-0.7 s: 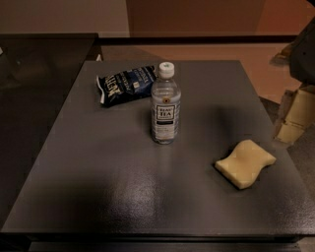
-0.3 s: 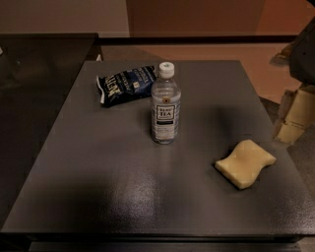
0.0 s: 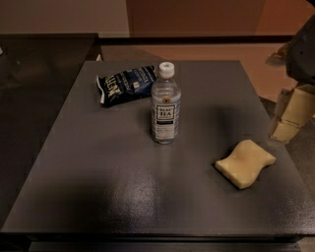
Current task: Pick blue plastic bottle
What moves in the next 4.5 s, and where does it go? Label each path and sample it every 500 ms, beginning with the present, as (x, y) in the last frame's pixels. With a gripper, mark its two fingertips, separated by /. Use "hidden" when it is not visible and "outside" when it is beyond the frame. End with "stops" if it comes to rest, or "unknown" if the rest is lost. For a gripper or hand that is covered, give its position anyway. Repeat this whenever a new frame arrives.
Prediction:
clear plastic bottle with white cap: (165, 107) (166, 107) (166, 107) (166, 107) (165, 107) (165, 107) (164, 107) (164, 103) (163, 91) (163, 76)
robot gripper: (276, 142)/(268, 62) (243, 140)/(237, 63) (213, 137)/(211, 64) (189, 135)/(192, 67) (177, 132)/(181, 71) (165, 130)/(171, 76) (158, 122)/(164, 84) (155, 111)/(161, 86) (155, 97)/(161, 73) (154, 84)/(162, 59)

